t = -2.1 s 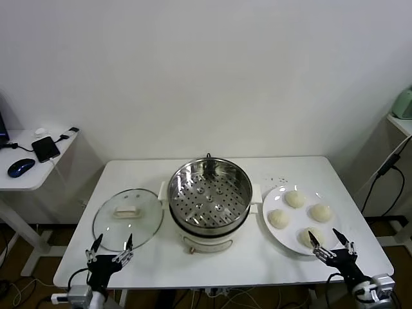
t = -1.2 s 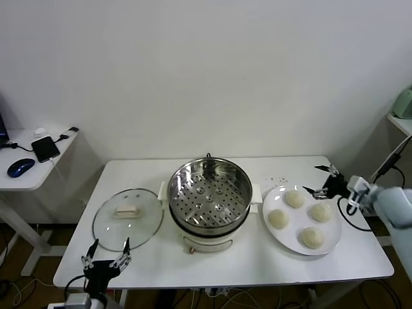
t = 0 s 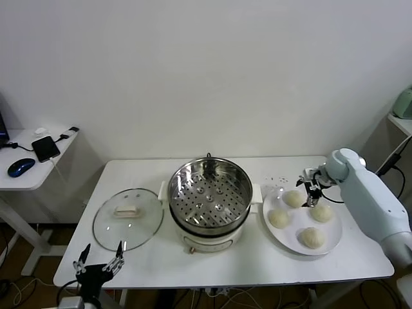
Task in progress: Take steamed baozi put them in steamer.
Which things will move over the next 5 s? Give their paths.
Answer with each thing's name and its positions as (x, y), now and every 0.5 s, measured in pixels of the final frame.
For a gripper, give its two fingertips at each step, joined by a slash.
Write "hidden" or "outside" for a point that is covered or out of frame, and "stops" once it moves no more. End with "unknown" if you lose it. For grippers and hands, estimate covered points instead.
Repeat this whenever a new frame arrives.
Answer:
white baozi: (295, 199) (294, 199) (293, 199) (284, 194) (259, 178) (233, 163) (214, 157) (208, 170) (207, 175) stops
robot's left gripper: (88, 244)/(119, 241) (88, 244)/(118, 241) (88, 245)/(119, 242) (90, 244)/(120, 240) (91, 237)/(122, 234) (90, 234)/(121, 231) (92, 236)/(122, 232) stops
robot's right gripper: (298, 187)/(303, 207) (297, 190)/(301, 209) (296, 192)/(300, 210) (297, 189)/(299, 200) (277, 157)/(280, 169) (230, 143)/(236, 154) (209, 159)/(221, 166) (204, 170)/(218, 174) (205, 177)/(218, 180) (201, 177)/(219, 181) (201, 172)/(224, 179)

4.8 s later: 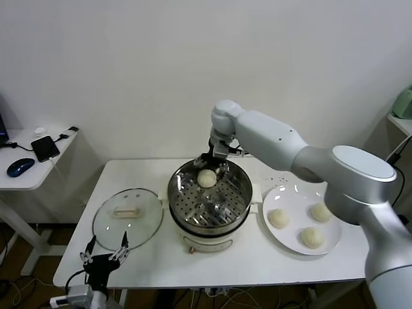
white baozi: (279, 218) (279, 218) (279, 218) (279, 218) (279, 218) (279, 218) (278, 218) (278, 216) (281, 203) (264, 185) (233, 170)
robot's left gripper: (94, 236)/(124, 231) (97, 234)/(126, 231) (99, 233)/(128, 230) (100, 236)/(129, 233) (99, 237)/(128, 234) (99, 238)/(128, 235) (99, 238)/(128, 235) (99, 237)/(128, 234) (101, 234)/(130, 231) (100, 228)/(129, 225) (100, 224)/(130, 222)
robot's right gripper: (199, 175)/(222, 180) (223, 160)/(244, 175) (276, 162)/(284, 184) (282, 189)/(289, 210) (279, 204)/(286, 225) (277, 208)/(284, 229) (277, 210)/(283, 230) (277, 212)/(282, 227) (281, 201)/(285, 212) (268, 170)/(272, 182) (228, 169)/(231, 182)

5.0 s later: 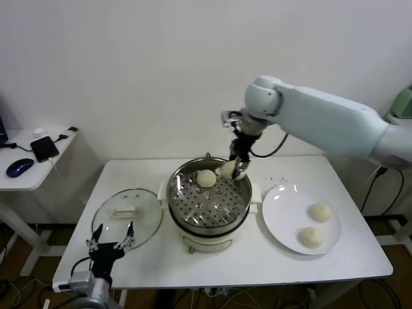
white baozi: (233, 170) (208, 185) (188, 198) stops
white baozi: (312, 238) (312, 238) (312, 238) (312, 238) (312, 238) (312, 238) (312, 238) (311, 238) (310, 237) (309, 236) (297, 204)
robot's left gripper: (100, 224)/(130, 222) (103, 222)/(132, 219) (104, 222)/(133, 219) (104, 223)/(133, 220) (101, 226)/(130, 223) (102, 231)/(131, 227) (101, 236)/(130, 232) (101, 237)/(130, 234) (102, 238)/(131, 234) (103, 238)/(131, 234) (103, 234)/(131, 230)
robot's right gripper: (228, 169)/(231, 182) (198, 186)/(200, 198) (188, 194)/(190, 207) (190, 184)/(194, 205) (236, 170)/(244, 192) (287, 190)/(299, 213) (302, 215)/(315, 237) (307, 225)/(319, 247) (307, 228)/(319, 250) (310, 232)/(316, 244) (303, 207)/(307, 216)

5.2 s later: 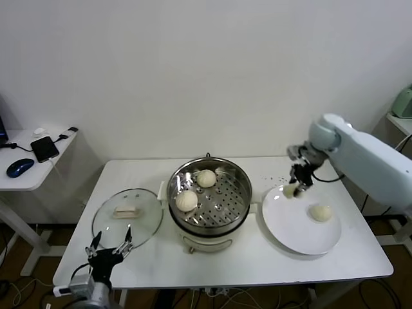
white baozi: (292, 191) (243, 165) (230, 186) (216, 206) (212, 214) stops
robot's left gripper: (100, 232)/(128, 228) (97, 229)/(126, 224) (97, 227)/(126, 222) (97, 227)/(126, 222) (98, 227)/(127, 222) (99, 226)/(128, 222) (101, 225)/(130, 220) (108, 228)/(135, 223) (109, 232)/(136, 226) stops
robot's right gripper: (289, 187)/(293, 195) (240, 165)/(249, 174) (212, 191)/(226, 194) (209, 209)/(222, 209) (205, 217)/(223, 215) (201, 203)/(228, 205) (250, 163)/(267, 182) (307, 174)/(315, 196) (316, 193)/(324, 214) (319, 199)/(328, 219) (319, 204)/(328, 224)

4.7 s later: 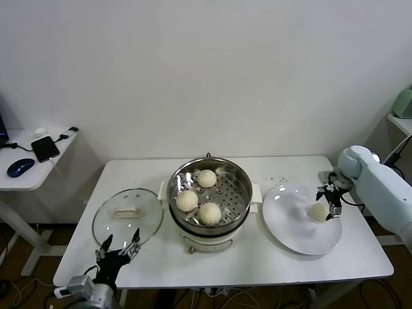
white baozi: (319, 212) (319, 213) (320, 211) (316, 197) (285, 171) (252, 168) (233, 182) (231, 189) stops
robot's left gripper: (110, 235)/(136, 229) (109, 235)/(135, 229) (109, 235)/(135, 229) (110, 233)/(136, 227) (107, 227)/(134, 223) (105, 224)/(133, 220) (106, 222)/(133, 219) (107, 223)/(134, 219) (105, 223)/(133, 220) (107, 219)/(135, 215) (112, 212)/(139, 210)
robot's right gripper: (320, 201)/(329, 222) (319, 204)/(327, 224) (319, 206)/(326, 223) (320, 200)/(324, 210) (287, 163)/(290, 174) (243, 160)/(245, 171) (234, 178)/(236, 189) (232, 186)/(234, 197) (230, 175)/(234, 195) (224, 146)/(220, 168) (253, 116)/(234, 130)

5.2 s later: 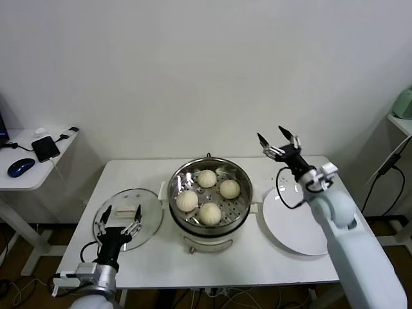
glass lid with white handle: (127, 220) (127, 220) (127, 220) (127, 220) (127, 220) (127, 220) (127, 220) (127, 219) (126, 220) (120, 220) (113, 219)
robot's left gripper: (110, 207)/(138, 206) (96, 196)/(123, 205) (109, 197)/(120, 213) (113, 200)/(120, 215) (114, 198)/(120, 214) (114, 194)/(119, 210) (115, 190)/(121, 206) (115, 190)/(120, 204) (116, 197)/(119, 202) (111, 201)/(112, 203) (87, 192)/(89, 194)
robot's right gripper: (281, 126)/(260, 133) (316, 172)/(293, 172) (323, 186)/(299, 184) (324, 190)/(300, 187) stops

